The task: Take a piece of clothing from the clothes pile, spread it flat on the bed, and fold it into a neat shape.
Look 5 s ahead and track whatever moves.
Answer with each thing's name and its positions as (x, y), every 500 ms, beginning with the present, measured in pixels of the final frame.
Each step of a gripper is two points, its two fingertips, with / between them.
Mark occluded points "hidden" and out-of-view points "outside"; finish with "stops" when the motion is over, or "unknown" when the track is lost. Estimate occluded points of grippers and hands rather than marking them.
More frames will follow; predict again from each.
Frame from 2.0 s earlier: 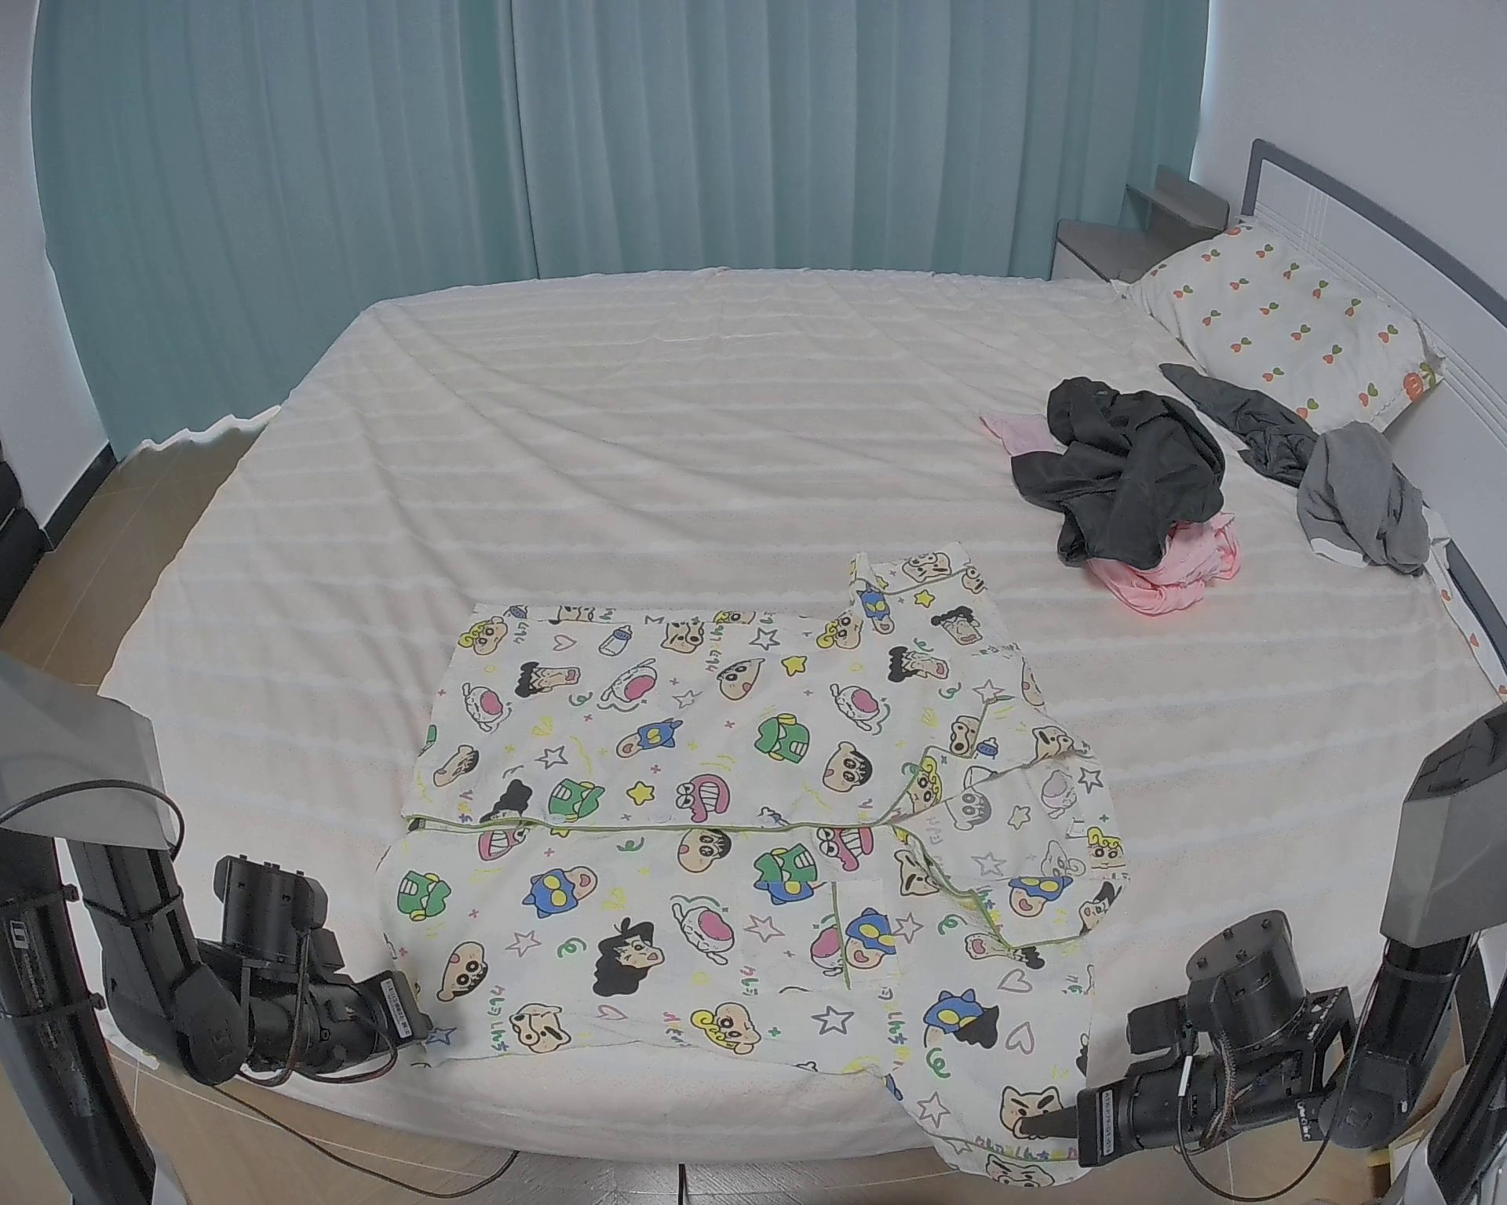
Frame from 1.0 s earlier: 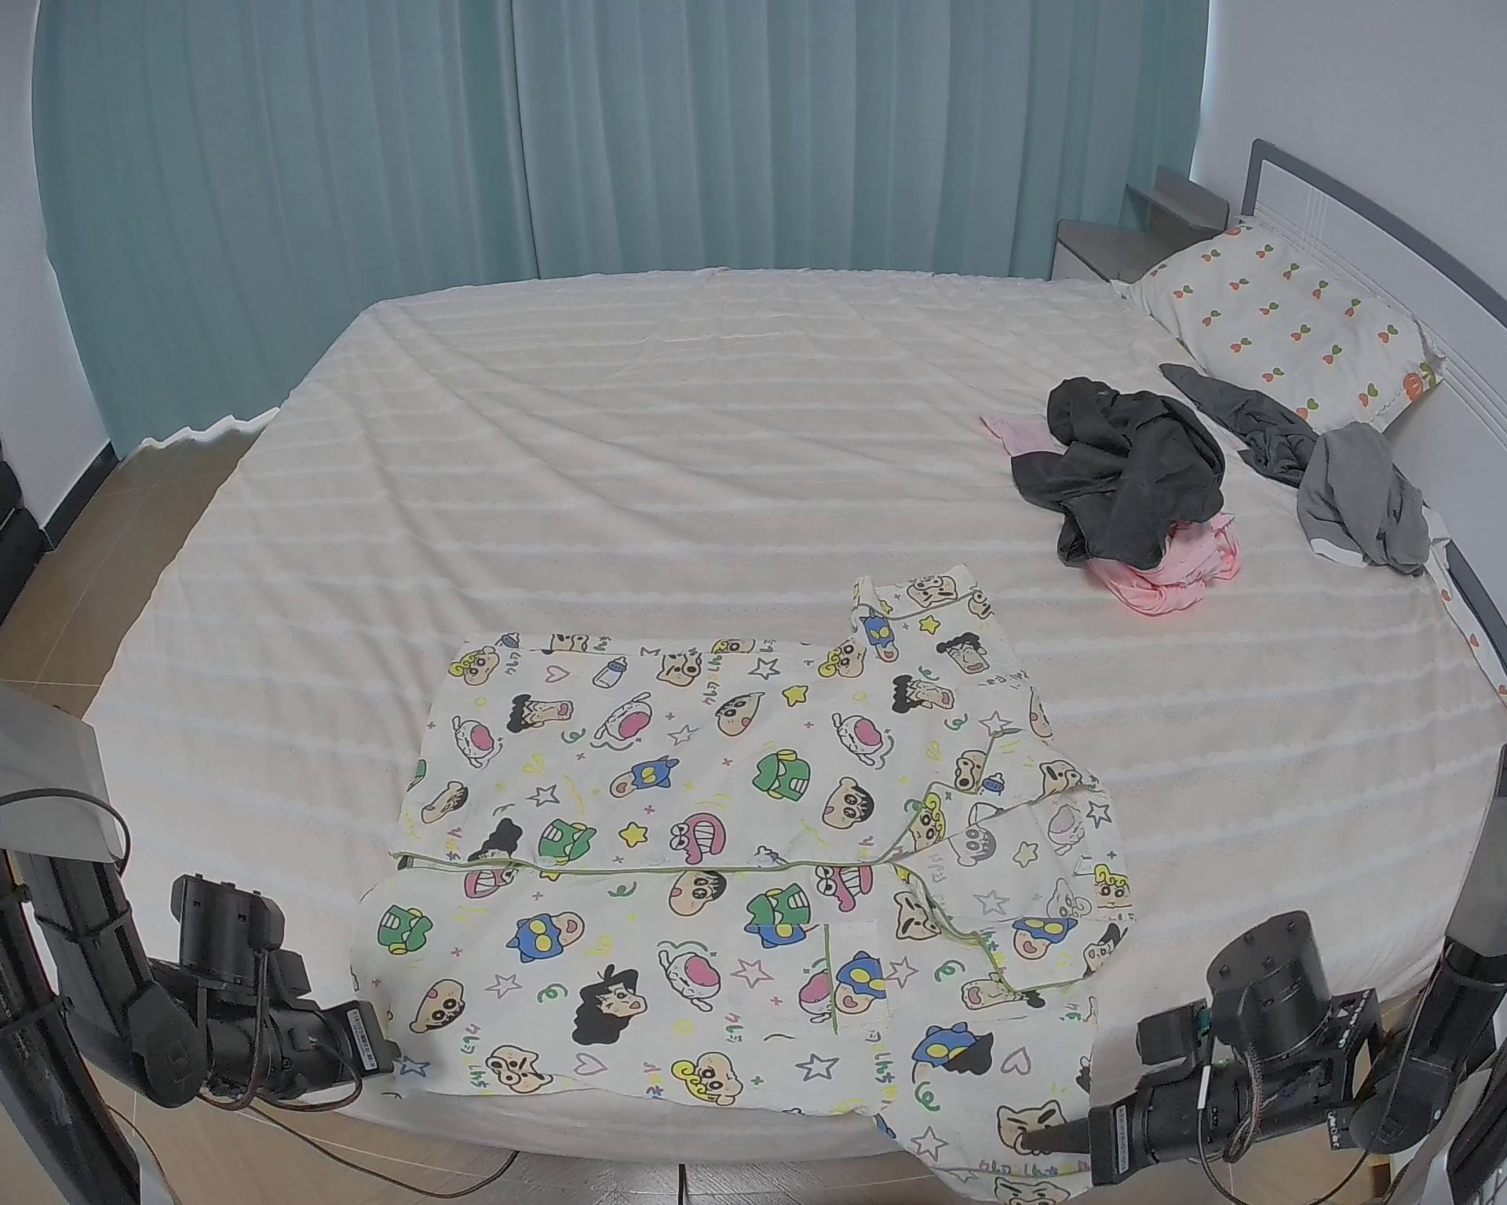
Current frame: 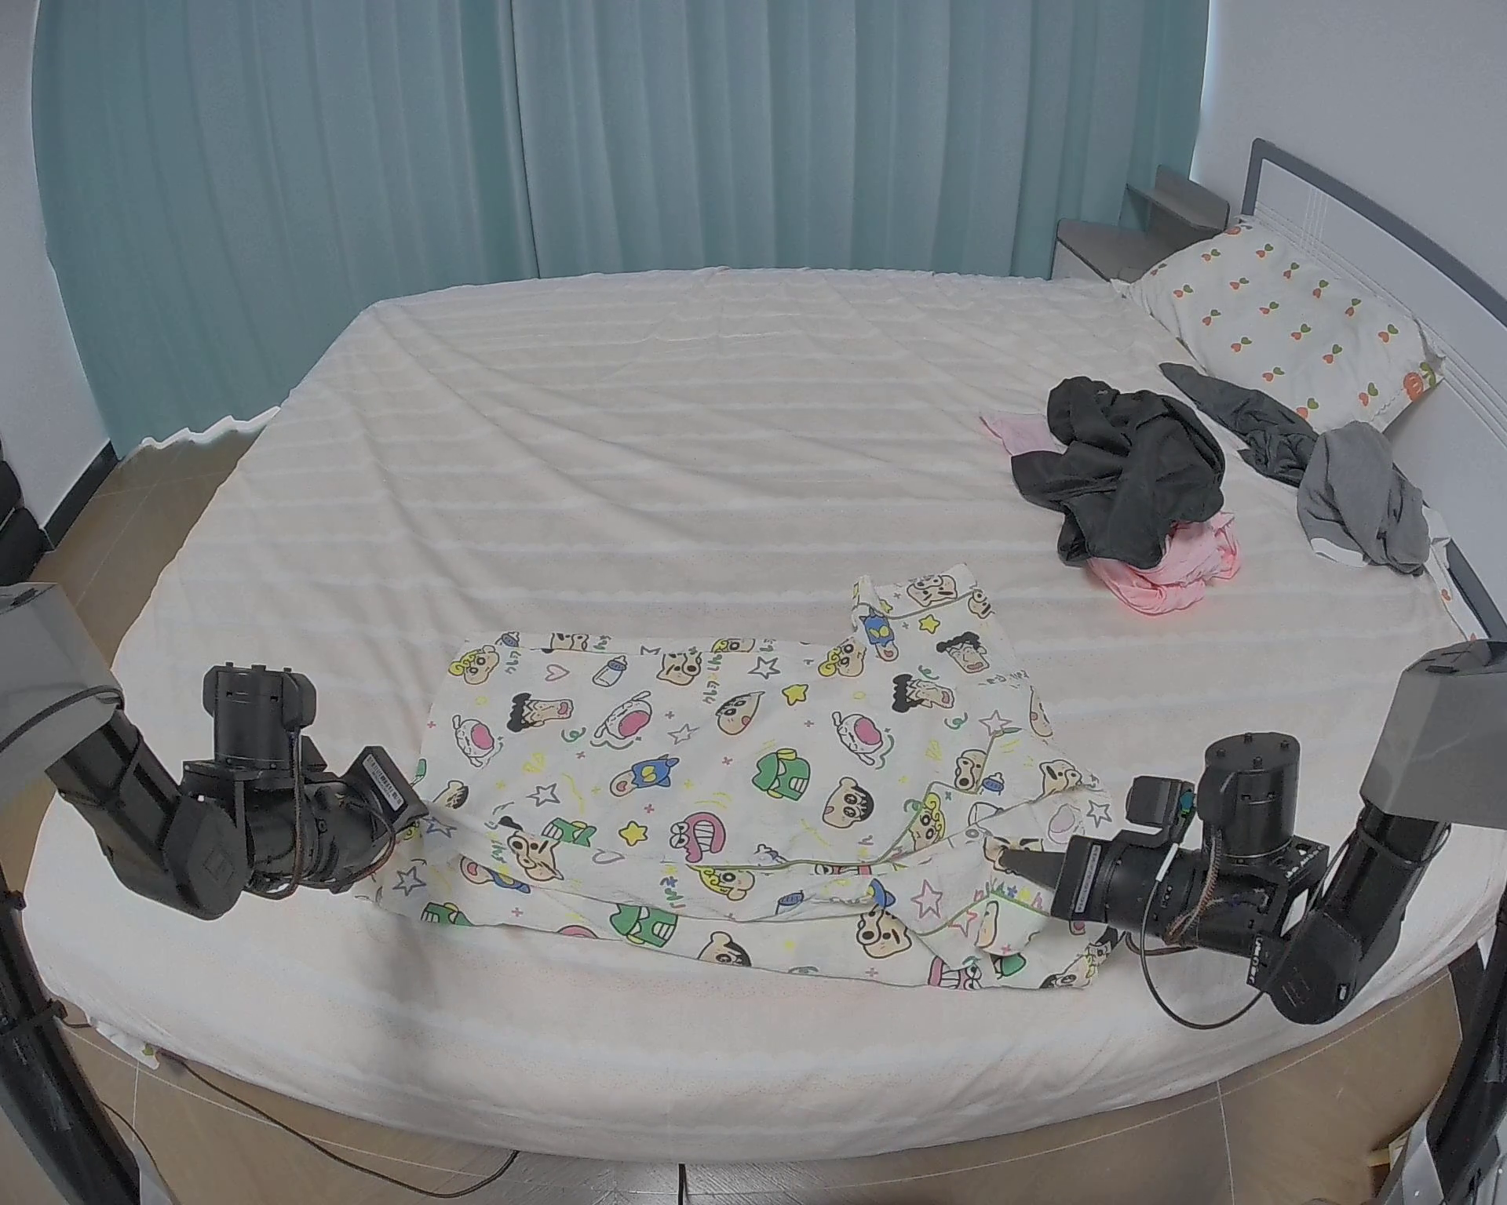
robot's left gripper: (418, 815)/(421, 812) (422, 821)/(462, 758) (419, 816)/(450, 715) (384, 815)/(423, 709) (488, 839)/(534, 731) (517, 887)/(569, 789) (488, 837)/(536, 742) (425, 789)/(465, 695) (391, 746)/(419, 650) (393, 787)/(425, 707) (353, 789)/(417, 756)
robot's right gripper: (1008, 858)/(1012, 858) (993, 802)/(1030, 813) (1023, 792)/(1082, 823) (1031, 785)/(1094, 819) (1017, 793)/(1083, 825) (1008, 806)/(1075, 836) (1004, 812)/(1071, 841) (1000, 815)/(1068, 843) (999, 818)/(1067, 846) (997, 824)/(1066, 852) (994, 831)/(1064, 857)

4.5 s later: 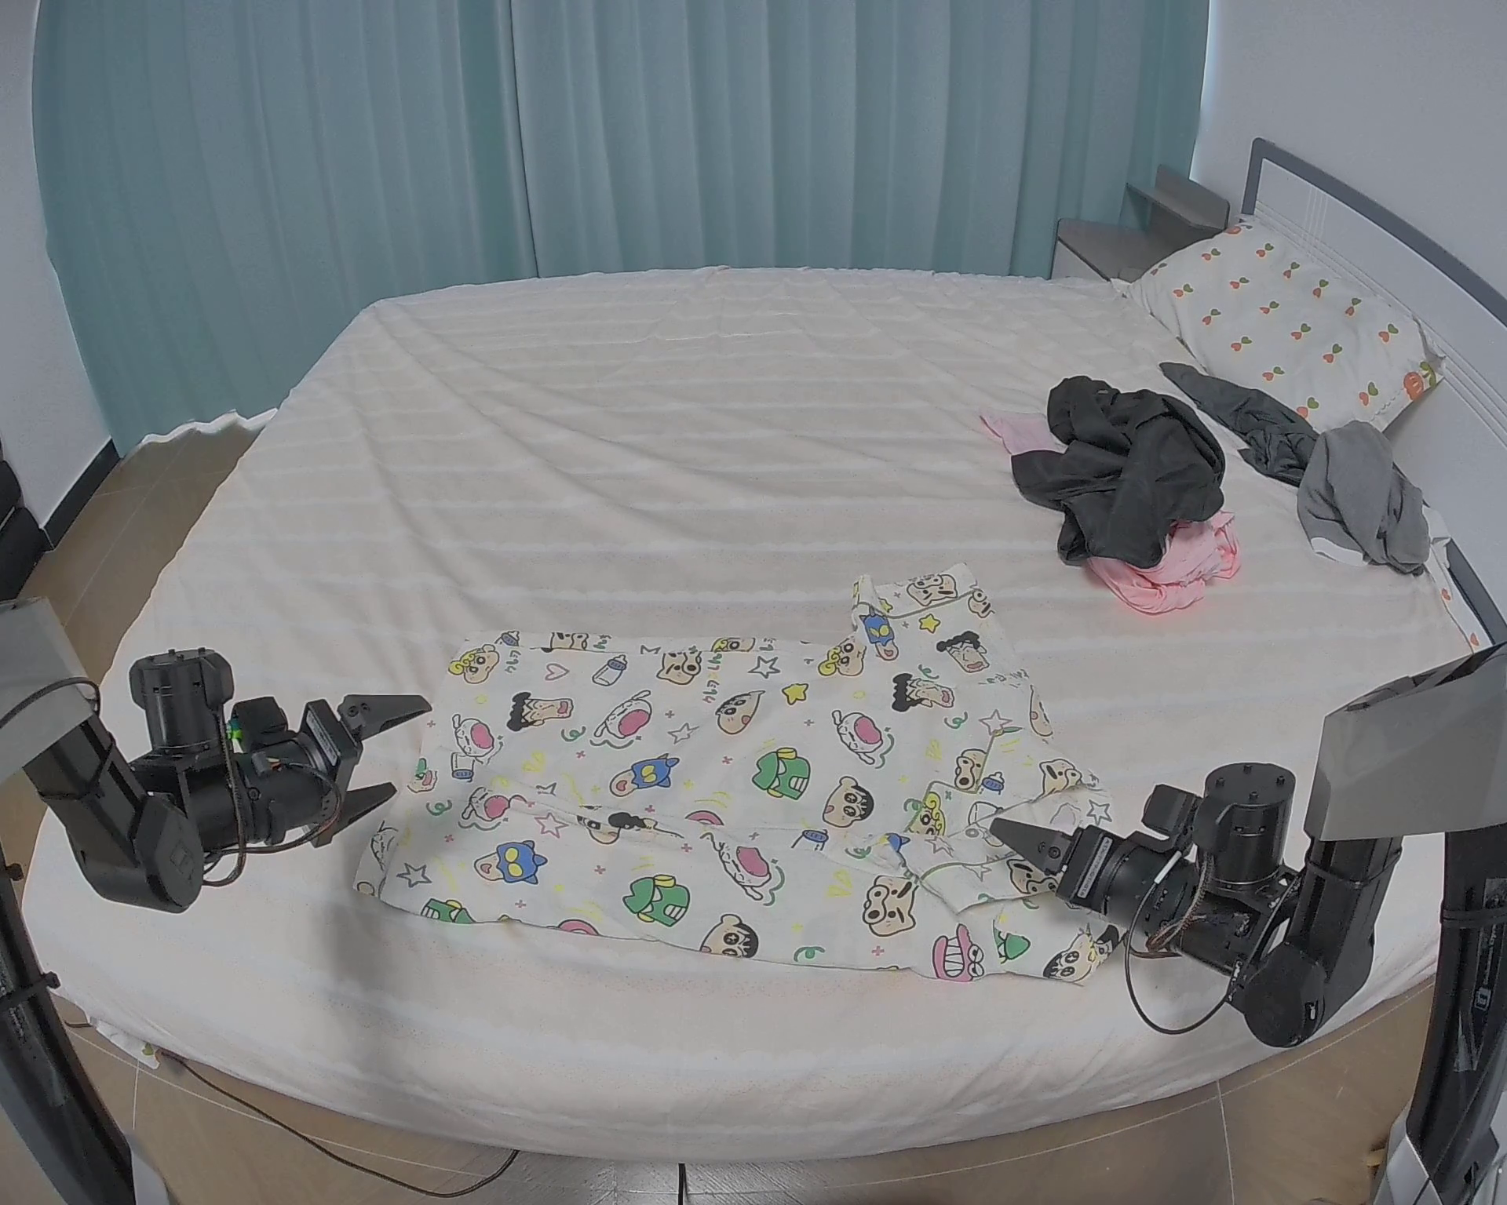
robot's left gripper: (393, 787)/(425, 707) (353, 789)/(417, 756) (370, 795)/(445, 791) (392, 810)/(467, 809) (415, 818)/(440, 818) (411, 843)/(415, 843) (387, 874)/(390, 875) (386, 882)/(396, 882) (368, 877)/(433, 830) (380, 882)/(409, 792) (389, 885)/(413, 791)
robot's right gripper: (997, 824)/(1066, 852) (994, 831)/(1064, 857) (991, 834)/(1061, 860) (990, 834)/(1060, 860) (990, 835)/(1060, 862) (988, 837)/(1058, 863) (987, 837)/(1057, 863) (987, 837)/(1057, 863) (985, 828)/(1055, 856) (957, 890)/(1033, 911) (957, 848)/(1025, 889)

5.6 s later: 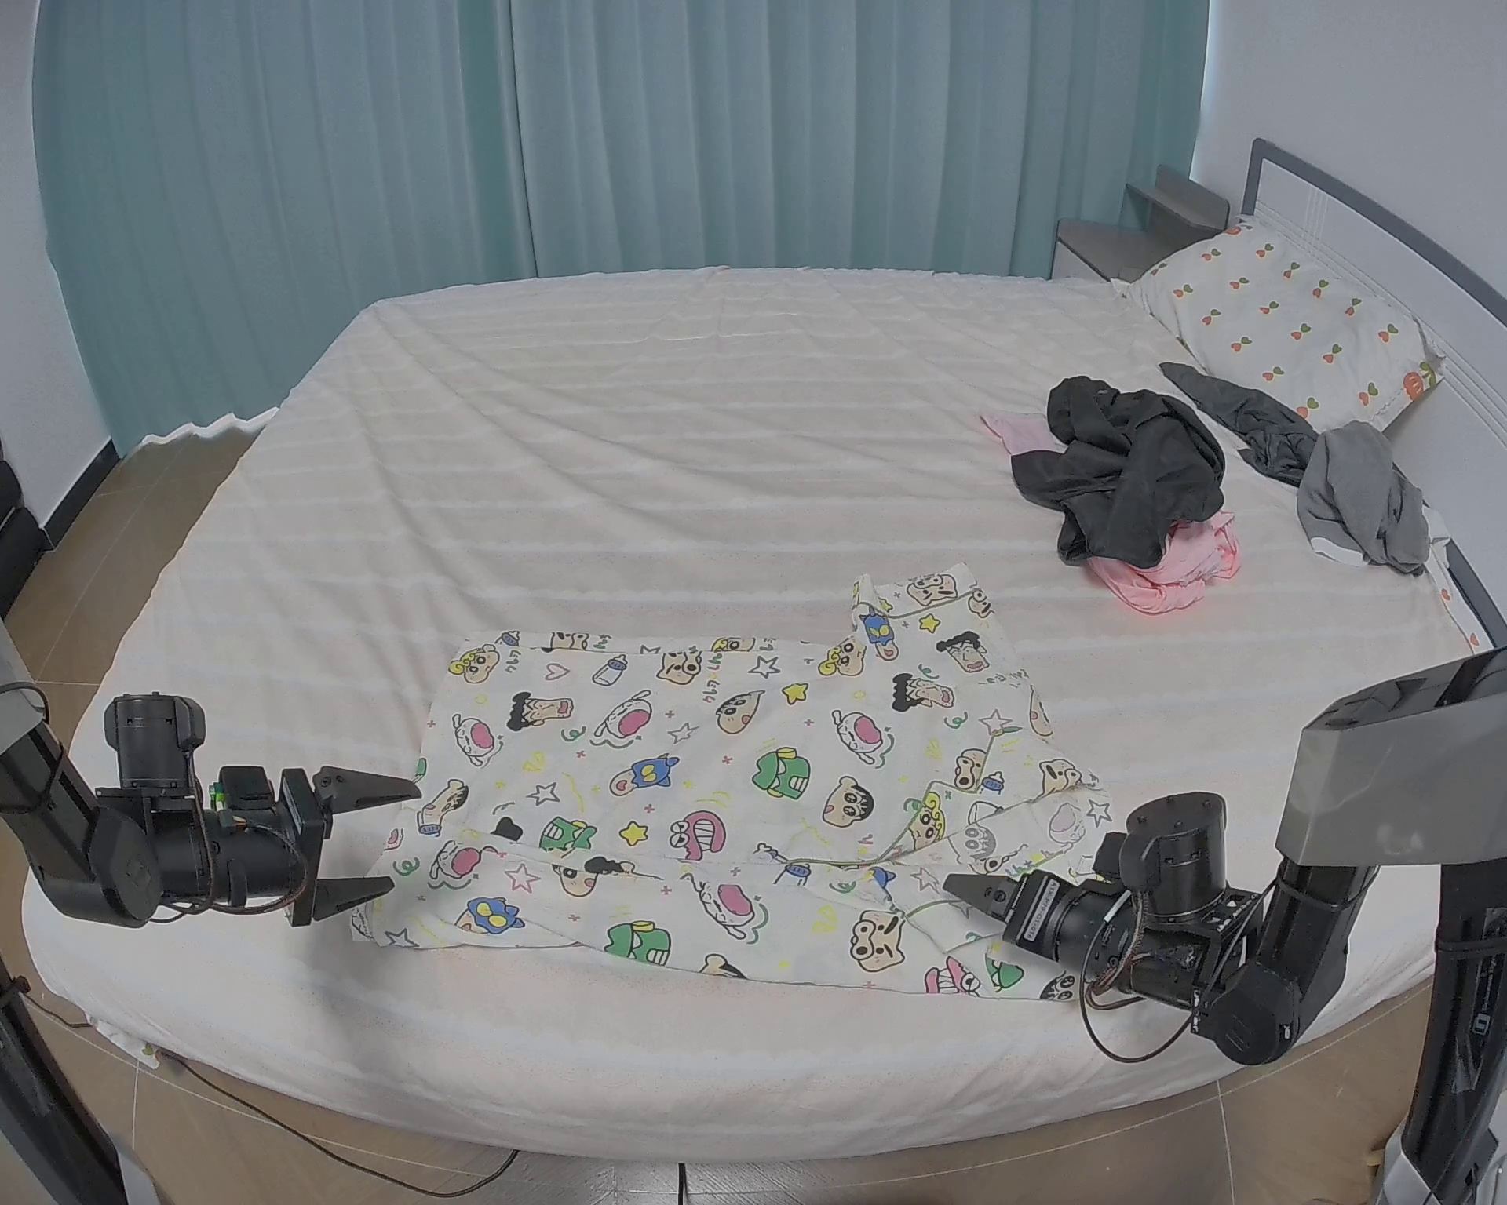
robot's right gripper: (952, 882)/(1030, 920) (954, 888)/(1026, 924) (990, 892)/(995, 894) (1000, 816)/(1004, 819) (998, 738)/(1003, 741) (978, 671)/(983, 674) (972, 651)/(977, 653) (976, 706)/(981, 709) (989, 804)/(995, 805) (969, 856)/(983, 861) (926, 860)/(1035, 892)

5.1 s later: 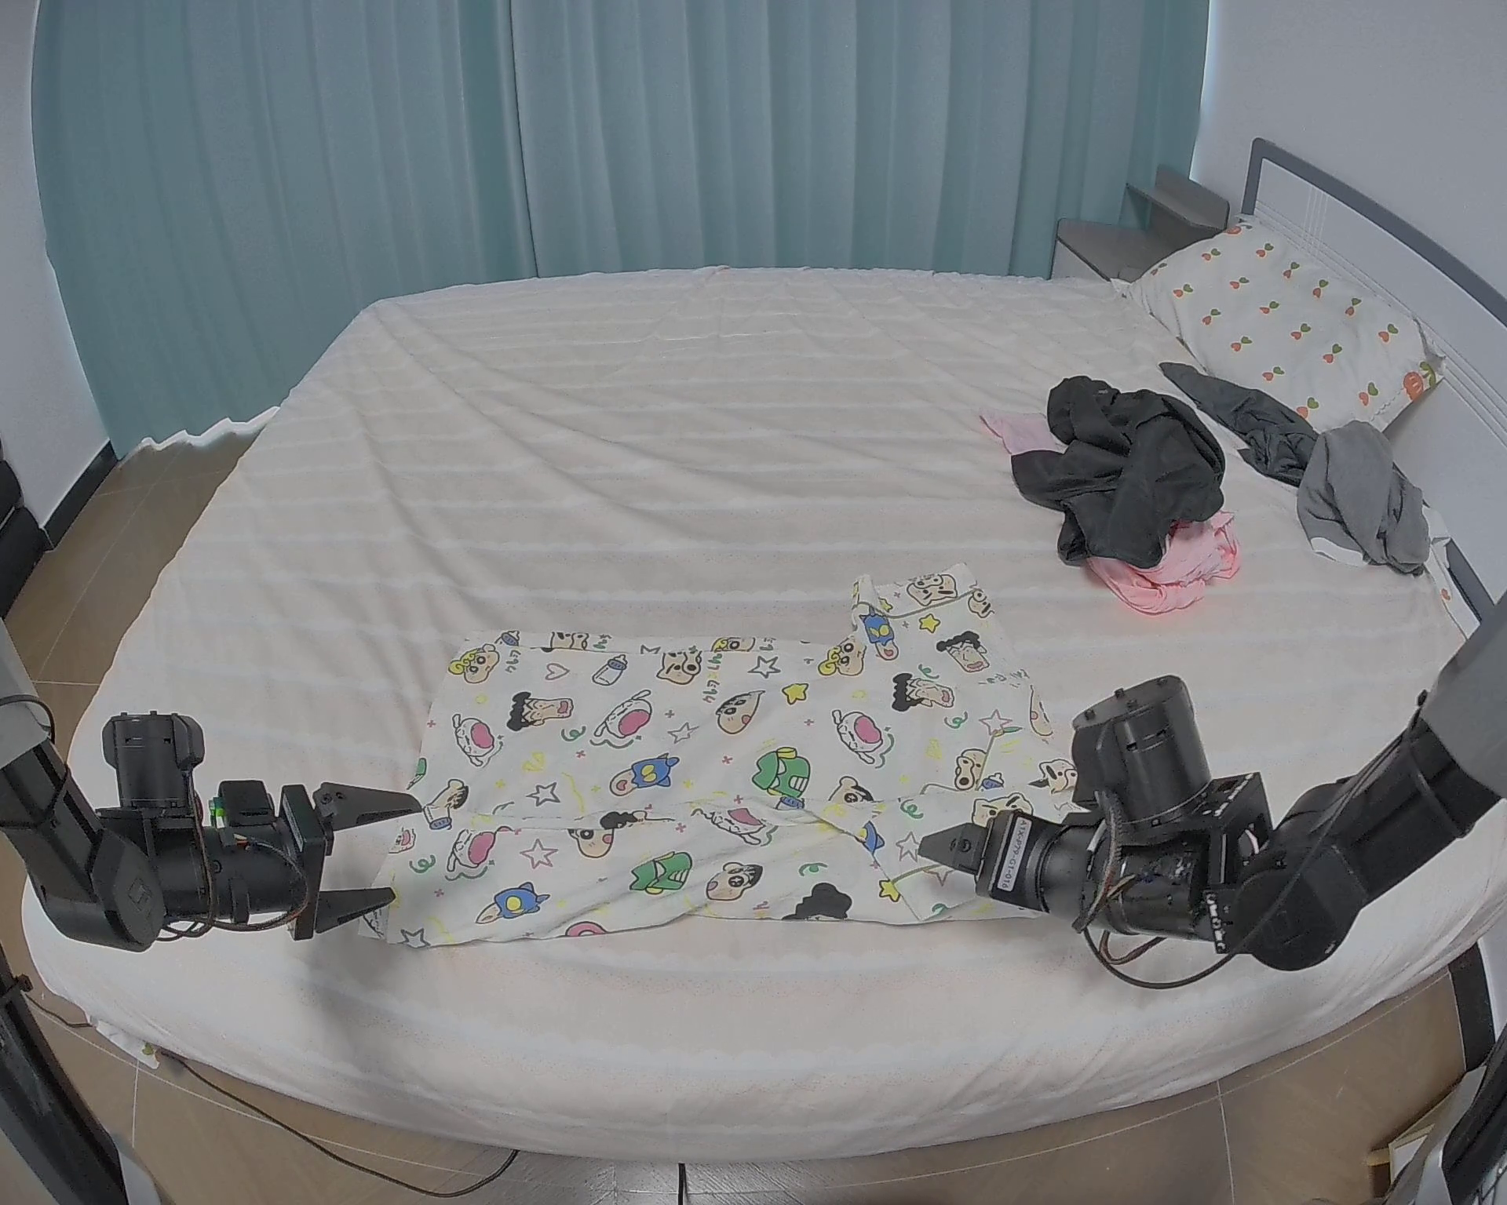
white cartoon-print pajama shirt: (742, 777) (742, 777) (742, 777) (742, 777) (742, 788) (742, 859) (744, 897) (744, 906) stops
robot's left gripper: (391, 893)/(414, 808) (390, 893)/(414, 808) (390, 892)/(414, 807) (390, 886)/(410, 793) (388, 868)/(404, 772) (383, 862)/(400, 769) (382, 857)/(400, 765) (359, 814)/(388, 725) (372, 745)/(441, 699) (410, 765)/(481, 732) (448, 777)/(495, 757)
robot's right gripper: (927, 848)/(1037, 882) (902, 816)/(1009, 855) (902, 841)/(996, 880) (917, 818)/(1004, 868) (987, 753)/(1051, 815) (987, 791)/(1053, 849) (985, 795)/(1052, 852) (980, 803)/(1048, 858) (979, 807)/(1047, 862) (973, 815)/(1043, 868) (972, 818)/(1042, 871)

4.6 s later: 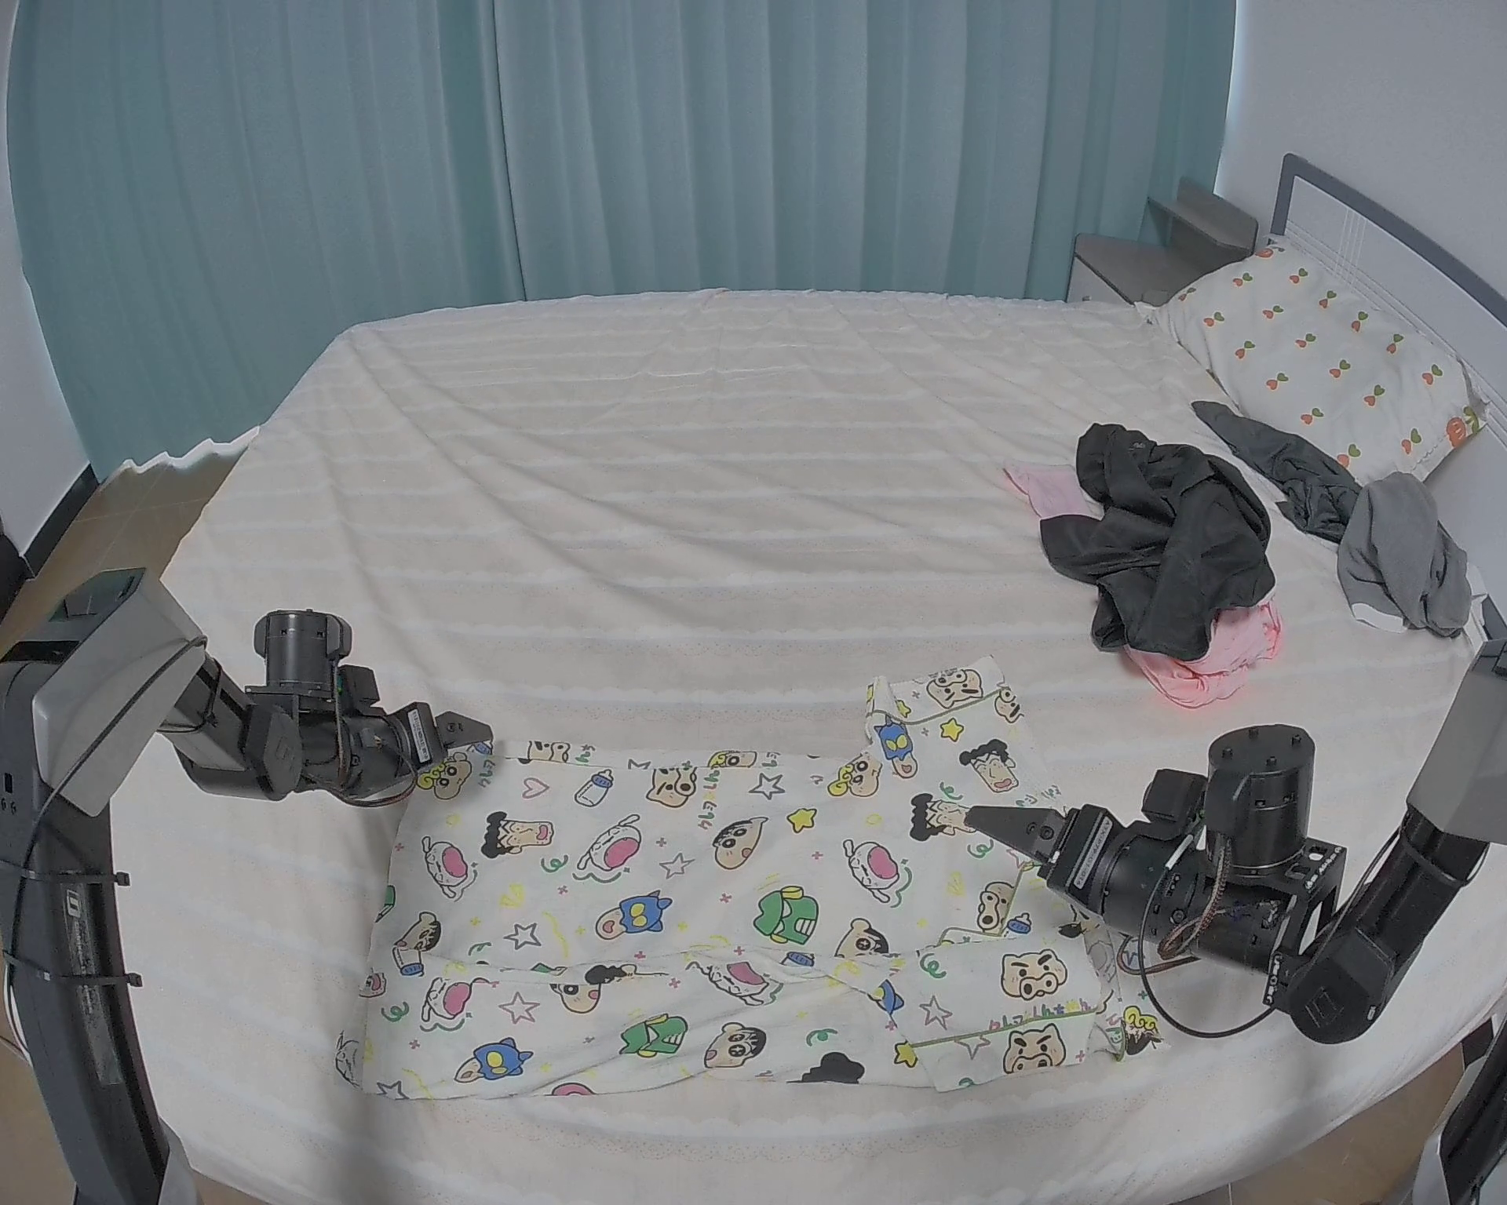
robot's left gripper: (416, 769)/(489, 737) (461, 775)/(481, 767) (452, 750)/(456, 748) (434, 712)/(438, 710) (436, 708)/(440, 705) (436, 713)/(440, 711) (431, 704)/(435, 702) (421, 692)/(425, 690) stops
robot's right gripper: (973, 816)/(1042, 869) (974, 816)/(1044, 869) (1007, 719)/(1082, 768) (991, 713)/(1065, 745) (943, 716)/(1015, 746) (971, 735)/(975, 737) (990, 687)/(993, 688) (1003, 676)/(1006, 678) (960, 700)/(1024, 725) (929, 746)/(961, 753) (954, 721)/(957, 722)

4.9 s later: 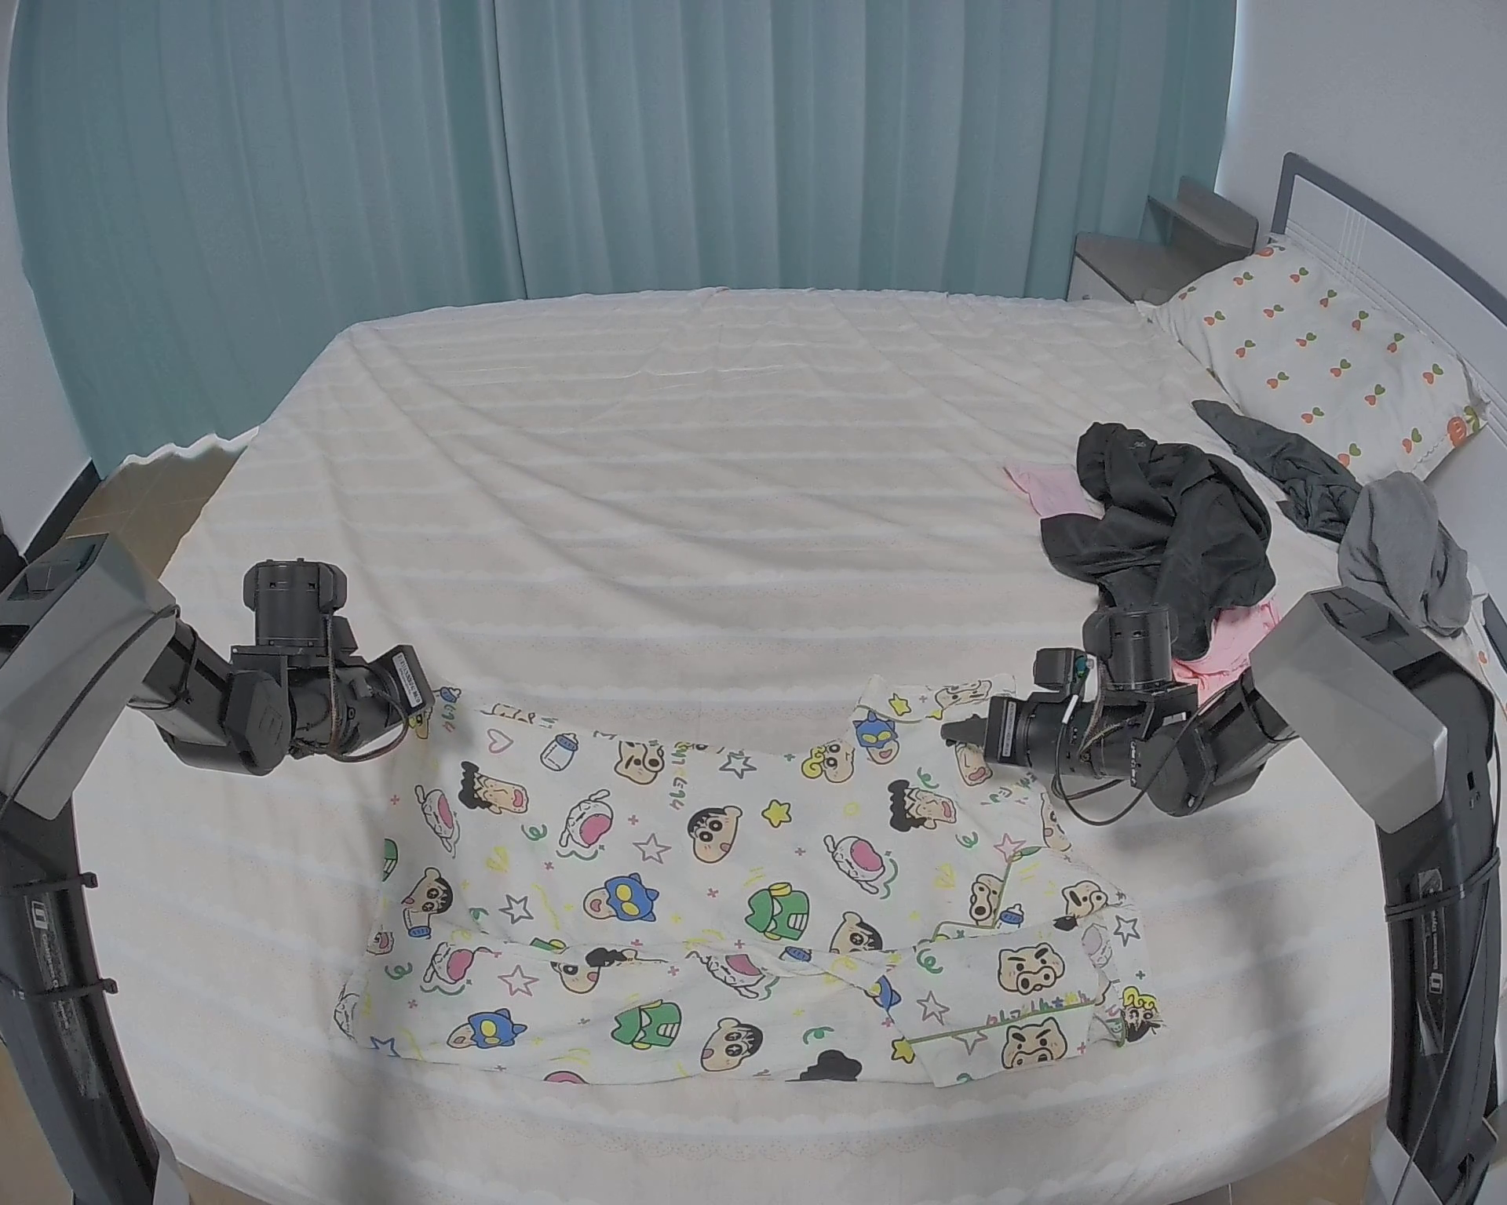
white cartoon-print pajama shirt: (739, 897) (739, 893) (739, 904) (742, 932) (744, 958) stops
robot's left gripper: (418, 701)/(422, 698) (403, 679)/(407, 677) (400, 702)/(404, 699) (392, 757)/(397, 755) (391, 841)/(395, 839) (377, 895)/(408, 885) (324, 933)/(402, 898) (320, 876)/(361, 784) (404, 900)/(479, 811) (452, 921)/(530, 839) (454, 926)/(533, 845)
robot's right gripper: (948, 729)/(951, 730) (975, 707)/(978, 707) (989, 747)/(992, 747) (1002, 825)/(1004, 824) (1000, 894)/(1003, 893) (986, 940)/(1021, 924) (1019, 921)/(1085, 895) (1041, 802)/(1112, 811) (1037, 738)/(1100, 772) (1035, 752)/(1098, 784) (1027, 763)/(1091, 793)

